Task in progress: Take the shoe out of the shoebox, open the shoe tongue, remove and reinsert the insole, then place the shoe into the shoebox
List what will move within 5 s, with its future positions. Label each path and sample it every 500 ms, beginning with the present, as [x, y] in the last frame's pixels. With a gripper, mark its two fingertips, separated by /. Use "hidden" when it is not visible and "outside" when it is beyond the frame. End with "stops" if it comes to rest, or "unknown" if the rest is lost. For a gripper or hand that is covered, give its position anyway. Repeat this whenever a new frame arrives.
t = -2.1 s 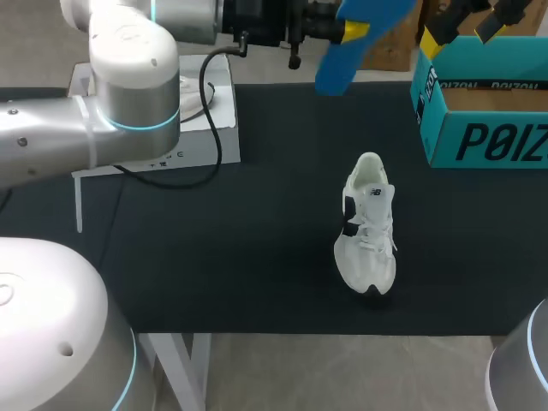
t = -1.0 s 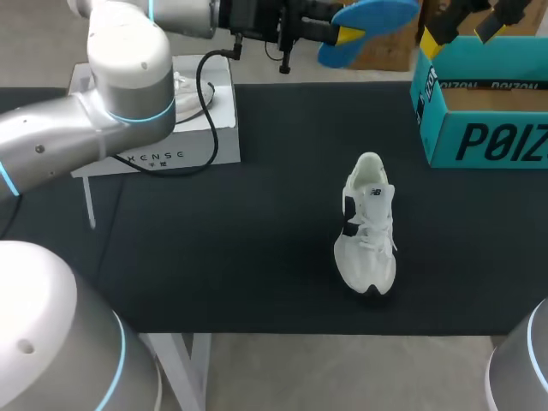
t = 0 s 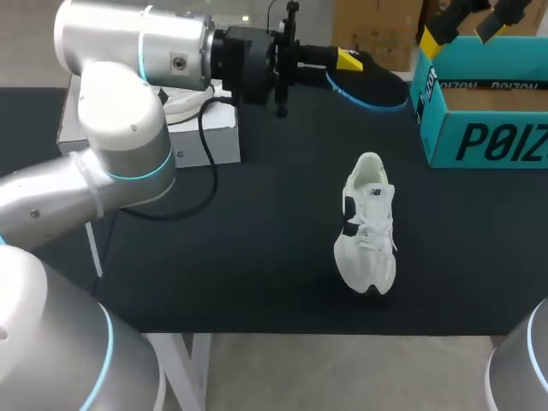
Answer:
black and blue insole: [366, 78] [364, 76] [356, 63] [348, 72] [348, 73] [348, 69] stops
robot's left gripper: [360, 72]/[360, 75] [359, 73]/[358, 76] [354, 55]/[353, 58] [352, 71]/[351, 72] [347, 74]/[346, 75] [351, 69]/[351, 70] stops
robot's right gripper: [427, 55]/[476, 40] [427, 55]/[476, 40] [427, 55]/[476, 40] [427, 55]/[476, 40] [427, 55]/[476, 40] [428, 52]/[478, 37] [385, 78]/[429, 62] [414, 68]/[460, 53] [413, 68]/[459, 53] [412, 65]/[459, 51] [403, 41]/[436, 49]

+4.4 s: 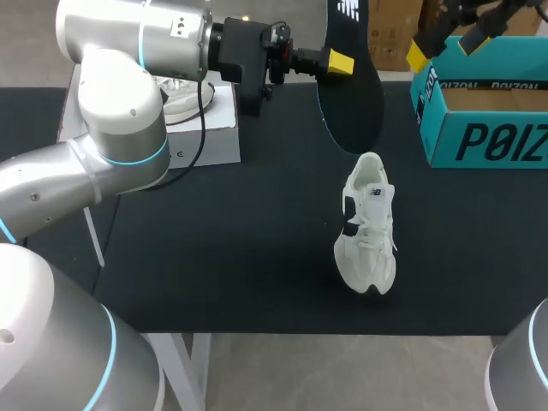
black and blue insole: [349, 66] [349, 66] [349, 66] [349, 66] [349, 66] [348, 66] [347, 67] [346, 68] [346, 69] [363, 74] [374, 83]
robot's left gripper: [351, 69]/[351, 70] [351, 69]/[351, 70] [351, 69]/[351, 70] [351, 69]/[351, 70] [351, 69]/[351, 70] [351, 69]/[351, 70] [350, 70]/[350, 71] [350, 69]/[349, 72] [356, 59]/[347, 79] [355, 58]/[344, 83] [312, 69]/[296, 109]
robot's right gripper: [413, 68]/[459, 53] [409, 40]/[445, 44] [398, 40]/[413, 60] [394, 49]/[391, 71] [374, 49]/[374, 68] [362, 48]/[363, 61] [360, 57]/[360, 58] [359, 58]/[359, 58] [360, 60]/[360, 60] [376, 63]/[376, 64] [389, 72]/[389, 72]

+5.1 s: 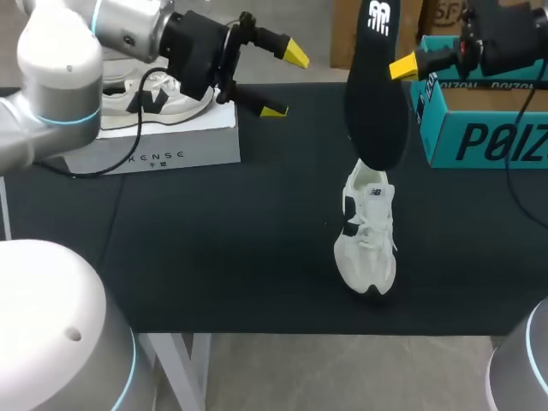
robot's left gripper: [306, 67]/[288, 110] [293, 66]/[261, 100] [262, 77]/[220, 101] [229, 90]/[181, 107] [226, 93]/[183, 118] [222, 74]/[185, 108] [188, 91]/[153, 122] [183, 94]/[143, 119] stops
robot's right gripper: [390, 73]/[390, 74] [395, 74]/[395, 75] [392, 72]/[392, 73] [387, 76]/[387, 76] [382, 76]/[382, 76] [389, 69]/[389, 69] [398, 78]/[398, 79] [388, 85]/[388, 85] [393, 81]/[394, 81] [394, 75]/[395, 75] [393, 73]/[394, 74]

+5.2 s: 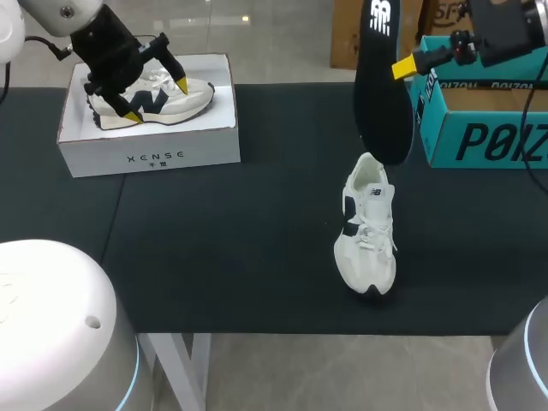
black and blue insole: [383, 81] [372, 78] [366, 79] [375, 102] [385, 120] [383, 132] [378, 140] [375, 135] [373, 136] [374, 146] [373, 152]
robot's right gripper: [393, 73]/[394, 74] [382, 79]/[382, 79] [374, 70]/[374, 70] [385, 98]/[386, 98] [394, 114]/[394, 114] [392, 128]/[392, 128] [387, 135]/[388, 135] [384, 130]/[384, 130] [383, 130]/[383, 130] [387, 145]/[387, 145] [385, 146]/[385, 146]

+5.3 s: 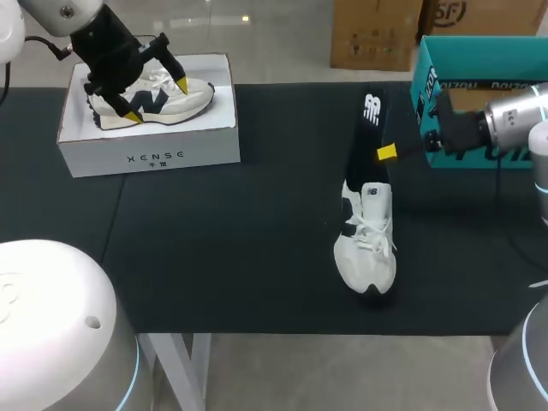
black and blue insole: [368, 156] [372, 177] [369, 192] [367, 195] [367, 195] [366, 195] [367, 208] [367, 215] [366, 216] [367, 229] [367, 231]
robot's right gripper: [379, 156]/[379, 156] [384, 180]/[384, 180] [377, 198]/[378, 198] [375, 188]/[380, 189] [372, 178]/[377, 178] [375, 181]/[375, 181] [380, 202]/[380, 203] [374, 198]/[378, 198] [372, 187]/[375, 187] [375, 203]/[375, 204] [376, 185]/[385, 186]

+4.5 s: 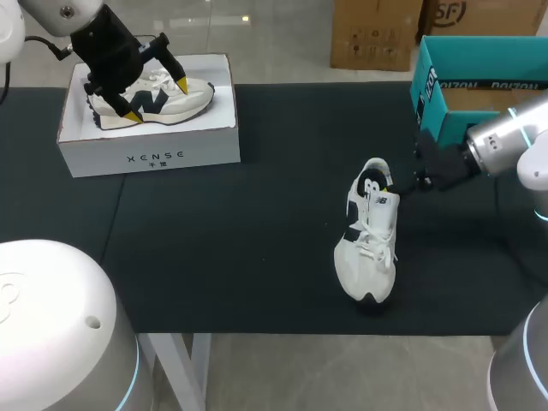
robot's right gripper: [375, 203]/[375, 204] [376, 185]/[385, 186] [388, 161]/[410, 163] [389, 165]/[424, 163] [383, 171]/[421, 169] [379, 184]/[387, 185] [375, 191]/[375, 191] [368, 211]/[368, 211] [371, 189]/[371, 189] [374, 207]/[374, 207] [370, 199]/[374, 199]

